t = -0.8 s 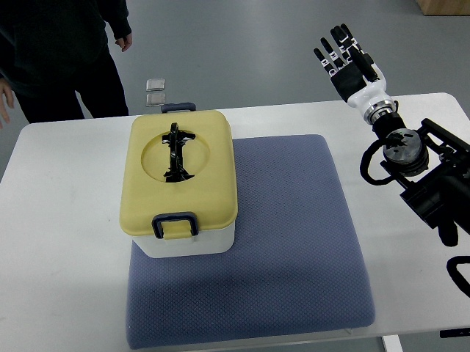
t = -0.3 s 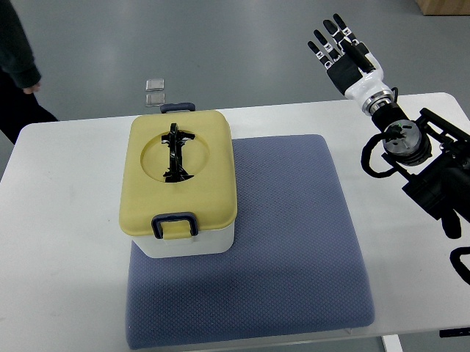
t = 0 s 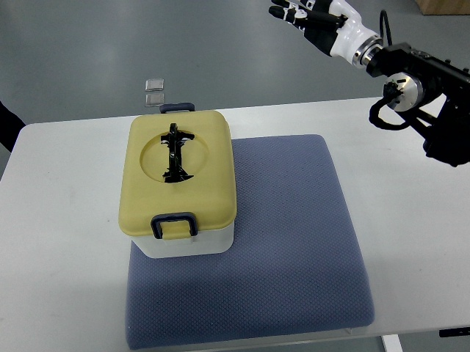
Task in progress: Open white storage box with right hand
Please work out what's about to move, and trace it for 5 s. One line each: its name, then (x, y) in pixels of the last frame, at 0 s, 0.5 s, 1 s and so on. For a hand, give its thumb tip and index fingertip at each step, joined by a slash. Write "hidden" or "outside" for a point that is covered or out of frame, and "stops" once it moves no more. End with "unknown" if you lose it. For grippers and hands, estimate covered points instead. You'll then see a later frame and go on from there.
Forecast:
yellow box lid with black handle: (178, 172) (178, 172) (178, 172) (178, 172) (176, 167) (173, 161) (239, 131) (329, 139) (331, 177) (309, 192) (303, 209)
white and black robot hand: (295, 14)/(273, 1) (243, 114)/(184, 75) (222, 133)/(162, 103) (201, 152)/(140, 131) (190, 143)/(146, 132) (181, 126)/(158, 128) (255, 96)/(235, 94) (345, 110)/(326, 106) (351, 153)/(332, 146) (330, 169)/(310, 162) (317, 187)/(285, 177)

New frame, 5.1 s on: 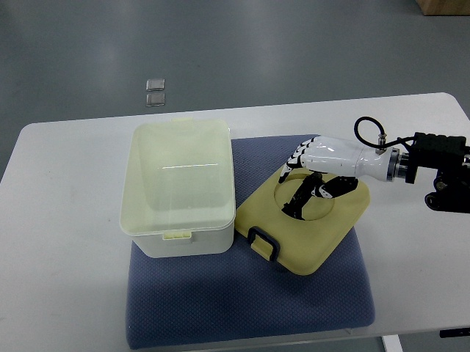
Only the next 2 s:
white and black robot hand: (316, 192)/(281, 180) (345, 175)/(298, 133) (333, 23)/(342, 0) (375, 13)/(363, 6) (373, 51)/(363, 31)

